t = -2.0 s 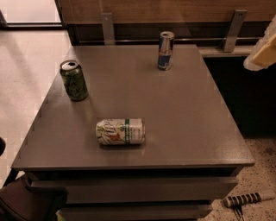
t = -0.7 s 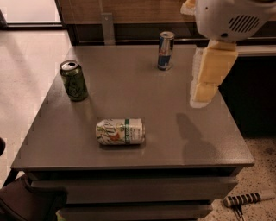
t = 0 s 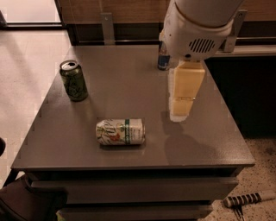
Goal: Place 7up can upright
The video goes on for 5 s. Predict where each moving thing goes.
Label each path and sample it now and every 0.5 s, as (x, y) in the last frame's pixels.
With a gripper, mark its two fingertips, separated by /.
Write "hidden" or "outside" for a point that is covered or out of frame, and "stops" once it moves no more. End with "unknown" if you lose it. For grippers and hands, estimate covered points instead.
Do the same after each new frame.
robot gripper: (178, 118)/(162, 37) (157, 131)/(148, 56) (142, 144)/(136, 70) (127, 136)/(124, 64) (109, 132)/(108, 62) (109, 139)/(110, 70) (123, 147)/(125, 79) (121, 152)/(124, 86) (120, 154)/(123, 94) (121, 144)/(122, 113) (121, 139)/(122, 117)

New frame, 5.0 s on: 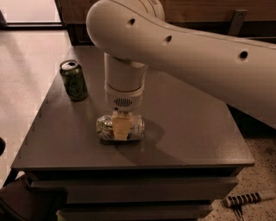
white 7up can: (120, 128) (120, 129) (126, 116) (135, 98) (135, 86) (133, 82) (130, 88) (121, 93) (113, 100) (106, 107) (99, 114)
robot gripper: (121, 139)/(122, 117) (121, 140)/(122, 117) (127, 128)/(128, 106) (135, 112)/(136, 90) (136, 99)/(138, 77) (133, 96)/(137, 71) (129, 104)/(135, 78) (119, 108)/(126, 83) (110, 114)/(119, 90) (102, 120)/(111, 97) (94, 126)/(104, 104)

